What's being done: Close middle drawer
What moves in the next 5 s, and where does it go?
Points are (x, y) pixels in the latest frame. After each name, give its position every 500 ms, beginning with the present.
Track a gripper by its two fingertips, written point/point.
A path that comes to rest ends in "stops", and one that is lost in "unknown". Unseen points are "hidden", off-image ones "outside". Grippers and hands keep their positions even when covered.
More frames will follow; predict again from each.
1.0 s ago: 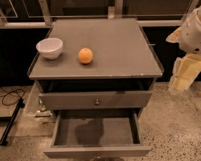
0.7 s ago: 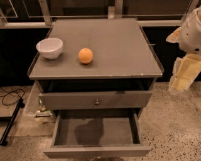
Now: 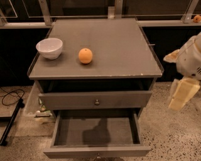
robot gripper: (164, 59)/(172, 108) (157, 82)/(162, 115) (150, 105)/(152, 122) (143, 123)/(143, 129) (137, 131)/(137, 136) (129, 144)/(129, 148) (125, 147)/(125, 152) (131, 141)/(131, 144) (137, 134)/(137, 137) (134, 140)/(134, 143) (130, 145)/(130, 148)

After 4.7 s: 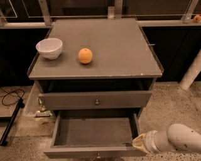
grey drawer with metal knob: (97, 133) (97, 133) (97, 133) (97, 133) (97, 133) (97, 133) (97, 133) (97, 132) (97, 129) (97, 120) (97, 115)
robot gripper: (133, 142)/(133, 145) (129, 146)/(129, 149) (126, 150)/(126, 154) (123, 152)/(123, 156) (120, 155)/(120, 158) (118, 156)/(118, 159) (118, 156)/(119, 160) (119, 154)/(119, 160) (120, 147)/(120, 160) (122, 135)/(122, 160) (121, 130)/(119, 149)

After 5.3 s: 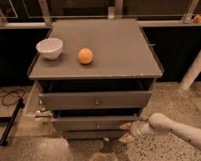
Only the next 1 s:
robot gripper: (120, 127)/(119, 140) (121, 124)/(121, 145) (122, 120)/(122, 149)

